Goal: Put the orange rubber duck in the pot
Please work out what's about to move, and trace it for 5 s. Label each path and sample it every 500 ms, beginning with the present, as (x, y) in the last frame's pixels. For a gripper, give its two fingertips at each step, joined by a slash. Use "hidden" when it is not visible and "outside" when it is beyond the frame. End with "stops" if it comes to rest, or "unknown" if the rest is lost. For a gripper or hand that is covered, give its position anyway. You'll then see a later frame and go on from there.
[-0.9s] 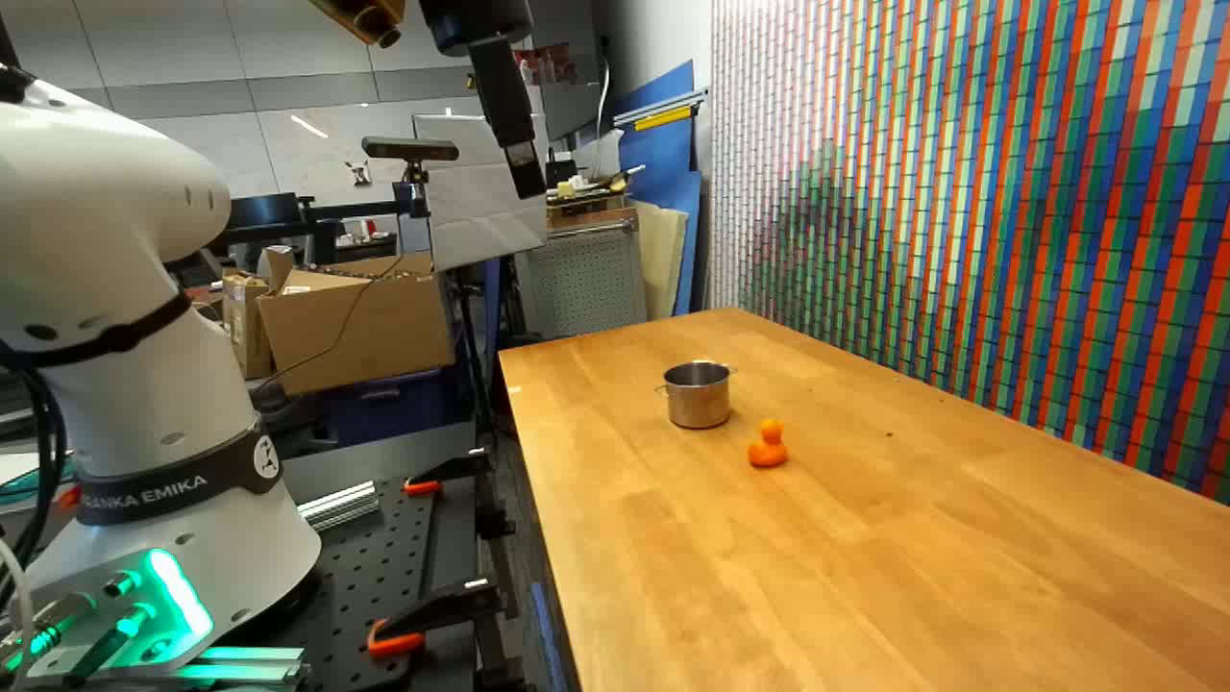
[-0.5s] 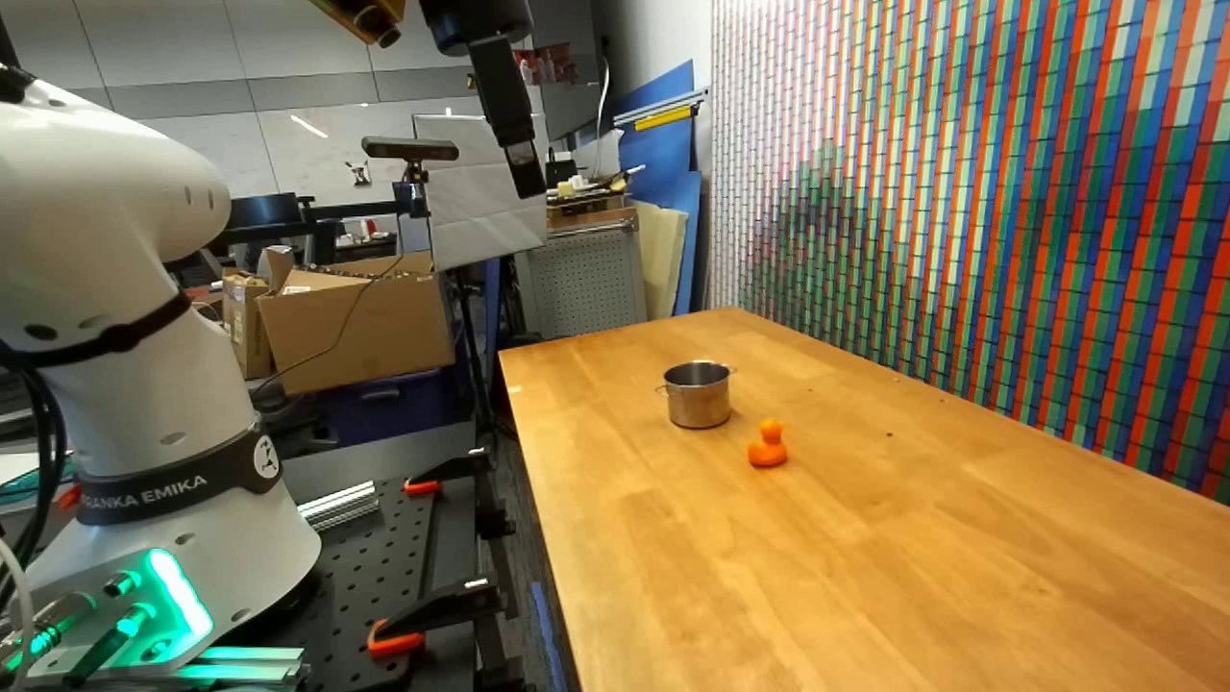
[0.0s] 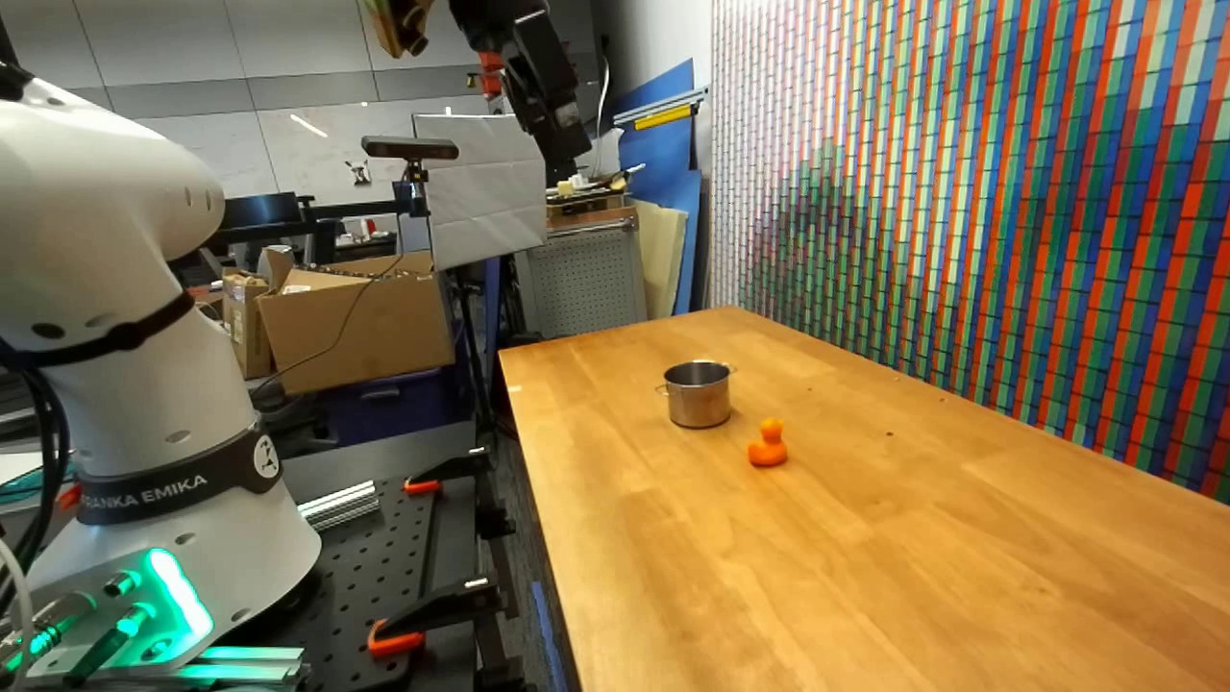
orange rubber duck: (769, 446) (769, 446) (769, 446) (769, 446) (769, 446) (769, 447) (767, 447) (752, 417) (719, 348) hidden hidden
black robot gripper: (565, 177)/(580, 154) (637, 234)/(672, 219) (700, 313)/(735, 320) (733, 370)/(766, 391) (751, 409)/(785, 434) (762, 440)/(791, 467) (773, 455)/(788, 472) (759, 424)/(772, 439) (726, 354)/(738, 367) (694, 347)/(712, 366) (701, 325)/(728, 342)

